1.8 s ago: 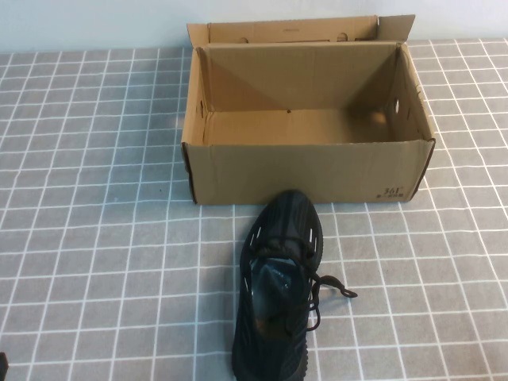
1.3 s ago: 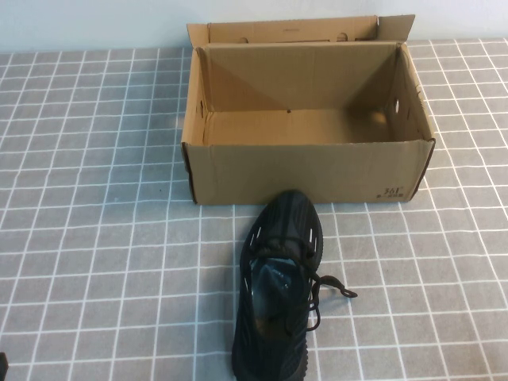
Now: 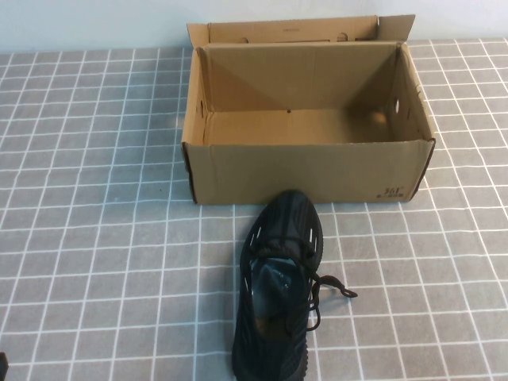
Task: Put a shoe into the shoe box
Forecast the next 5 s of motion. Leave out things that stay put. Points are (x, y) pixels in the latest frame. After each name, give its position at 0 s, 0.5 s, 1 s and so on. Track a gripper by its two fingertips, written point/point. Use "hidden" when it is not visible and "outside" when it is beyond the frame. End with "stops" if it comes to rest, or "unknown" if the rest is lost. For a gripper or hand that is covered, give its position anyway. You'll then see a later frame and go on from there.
black sneaker: (277, 287) (277, 287) (277, 287) (277, 287) (277, 287) (277, 287) (277, 288) (280, 290) (282, 292) (318, 271) (340, 266)
robot's right gripper: outside outside (394, 257)/(394, 257) (284, 275)/(287, 267) (273, 257)/(284, 228) (269, 266)/(283, 227) (281, 269)/(292, 234) (285, 269)/(292, 245) (287, 262)/(288, 261) (325, 211)/(325, 210) (343, 186)/(343, 184)

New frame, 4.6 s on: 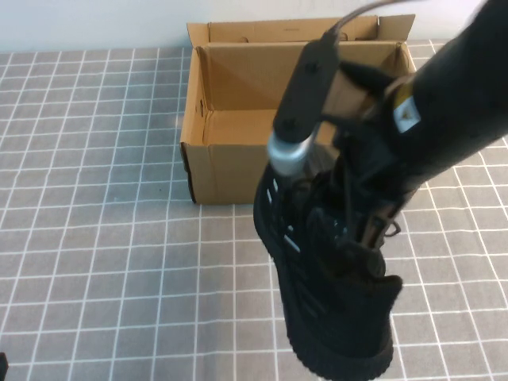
black sneaker: (326, 266) (343, 266) (334, 268) (314, 251) (274, 198) (274, 165) (274, 131) (276, 117) (277, 117) (286, 115) (295, 113)
robot's left gripper: (0, 357)/(0, 357) (0, 357)/(0, 357) (3, 334)/(3, 334) outside (36, 233)/(36, 233) (120, 153)/(120, 153) (257, 144)/(257, 144) (260, 123)/(302, 162) (254, 91)/(308, 127) (262, 102)/(302, 127) (273, 107)/(289, 118)
robot's right gripper: (333, 198)/(333, 197) (342, 185)/(343, 184) (332, 190)/(332, 189) (315, 176)/(316, 174) (278, 116)/(279, 115) (280, 53)/(280, 53) (289, 54)/(289, 54) (288, 54)/(289, 54) (282, 56)/(283, 56) (284, 56)/(285, 55) (290, 57)/(291, 57)

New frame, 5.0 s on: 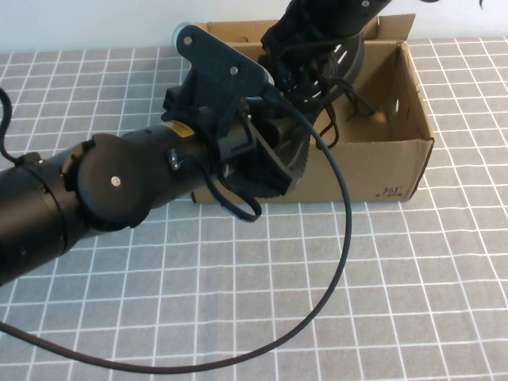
black sneaker: (295, 113) (286, 126) (278, 132) (270, 93) (278, 82) (296, 90) (299, 103) (297, 109) (296, 110) stops
robot's left gripper: (273, 107)/(289, 118) (271, 111)/(278, 116) (246, 123)/(251, 127) (237, 60)/(241, 64) (256, 39)/(258, 44) (268, 67)/(269, 71) (273, 78)/(275, 83) (272, 91)/(273, 95) (270, 86)/(272, 91) (264, 55)/(274, 75) (239, 55)/(253, 57)
robot's right gripper: (290, 57)/(291, 57) (287, 59)/(292, 57) (278, 32)/(297, 23) outside (426, 25)/(428, 24) (449, 26)/(451, 25) (449, 26)/(451, 25) (448, 27)/(449, 26) (439, 62)/(440, 61) (435, 64)/(437, 64) (433, 65)/(435, 65)

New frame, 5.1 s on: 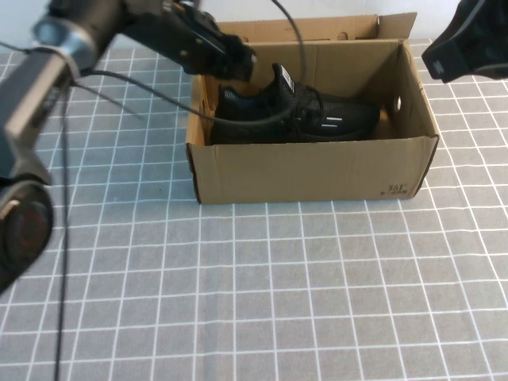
robot's left gripper: (239, 67)/(254, 70) (237, 63)/(254, 67) (227, 80)/(243, 84) (225, 85)/(241, 89) (236, 88)/(237, 88) (244, 68)/(245, 68) (236, 64)/(255, 71) (209, 44)/(232, 52) (208, 8)/(209, 8) (137, 32)/(137, 32) (25, 170)/(25, 170)
robot's right gripper: (433, 65)/(434, 65) (432, 66)/(434, 65) (431, 70)/(433, 69) (431, 71)/(432, 70) (431, 71)/(432, 70) (431, 71)/(432, 70) (424, 74)/(425, 73) (426, 72)/(428, 71) outside outside outside

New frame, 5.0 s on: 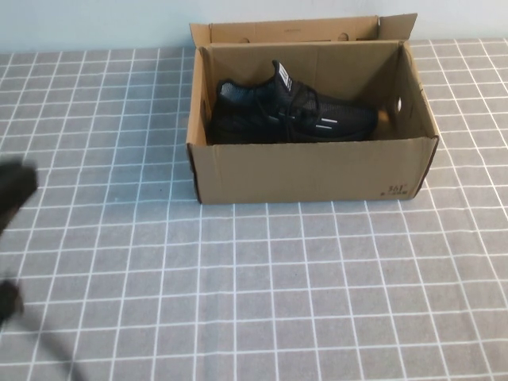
robot's left gripper: (25, 170)/(25, 170) (30, 297)/(30, 297) (66, 342)/(66, 342) (66, 342)/(66, 342) (66, 342)/(66, 342) (66, 342)/(67, 342) (67, 342)/(67, 342) (67, 342)/(67, 342) outside (17, 356)/(18, 356) (17, 357)/(18, 357)

